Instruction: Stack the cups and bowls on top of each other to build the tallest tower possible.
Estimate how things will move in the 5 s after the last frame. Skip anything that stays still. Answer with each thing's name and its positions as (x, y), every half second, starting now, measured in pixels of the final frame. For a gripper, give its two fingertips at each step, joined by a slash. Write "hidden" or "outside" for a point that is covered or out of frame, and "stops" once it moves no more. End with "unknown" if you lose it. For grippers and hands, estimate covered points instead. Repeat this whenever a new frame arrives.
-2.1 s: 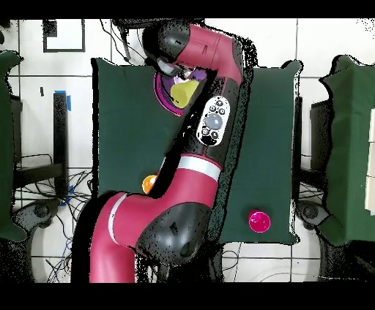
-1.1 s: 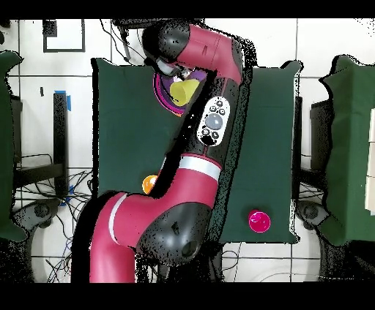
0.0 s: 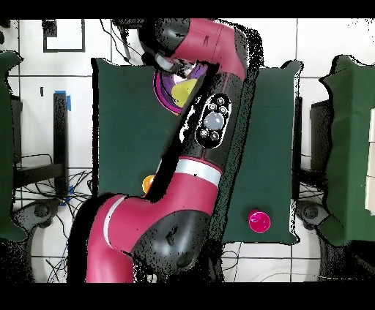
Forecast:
gripper: (178, 66)/(187, 74) (179, 58)/(189, 67) (176, 61)/(186, 71) (181, 63)/(191, 74) (197, 45)/(206, 57) (197, 51)/(206, 63) (192, 64)/(200, 76) (186, 67)/(194, 79) (182, 64)/(190, 76) (171, 65)/(178, 78) (166, 72)/(173, 85)

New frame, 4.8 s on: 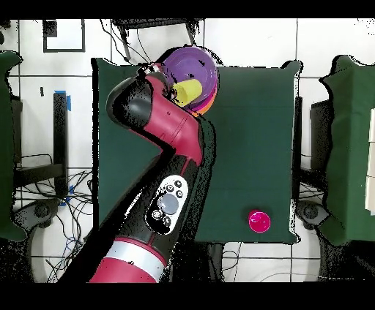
yellow cup: (186, 92) (186, 92) (187, 92) (187, 92) (187, 92) (188, 91) (190, 91) (193, 89) (189, 92) hidden hidden
gripper: (165, 70)/(172, 82) (171, 75)/(177, 88) (182, 74)/(187, 87) (180, 73)/(185, 86) (178, 74)/(183, 86) (183, 73)/(188, 85) (190, 74)/(193, 82) (190, 79)/(190, 79) (181, 82)/(181, 82) (174, 80)/(174, 80) (174, 72)/(174, 72)

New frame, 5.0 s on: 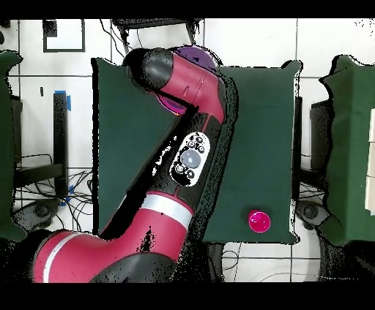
yellow cup: hidden (180, 84) (180, 83) (179, 83) (179, 83) (179, 84) (180, 88) (180, 91) (180, 85) (182, 77) (182, 74)
gripper: (174, 72)/(174, 72) (176, 67)/(176, 67) (175, 66)/(175, 66) (173, 69)/(173, 69) (173, 69)/(173, 69) (173, 69)/(173, 69) (176, 79)/(176, 79) (177, 81)/(177, 81) (176, 72)/(176, 72) (180, 62)/(180, 62) (181, 57)/(181, 57)

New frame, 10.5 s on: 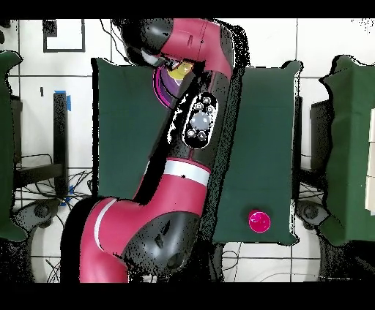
gripper: (172, 58)/(172, 58) (170, 57)/(173, 60) (168, 60)/(177, 69) (168, 61)/(177, 70) (168, 61)/(177, 70) (168, 56)/(177, 66) (168, 47)/(177, 58) (171, 52)/(180, 63) (177, 67)/(185, 79) (176, 89)/(184, 102) (178, 106)/(184, 119)

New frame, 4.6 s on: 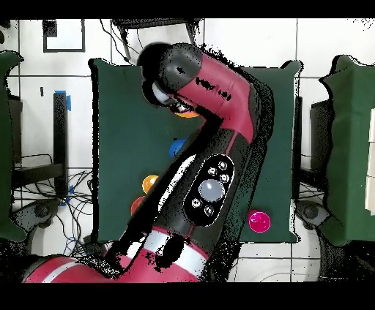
gripper: (176, 93)/(183, 106) (179, 110)/(185, 123) (184, 123)/(188, 136) (179, 136)/(183, 148) (170, 141)/(173, 154) (165, 145)/(169, 157) (165, 147)/(168, 159) (159, 147)/(163, 159) (155, 147)/(159, 158) (153, 150)/(157, 161) (151, 158)/(155, 169)

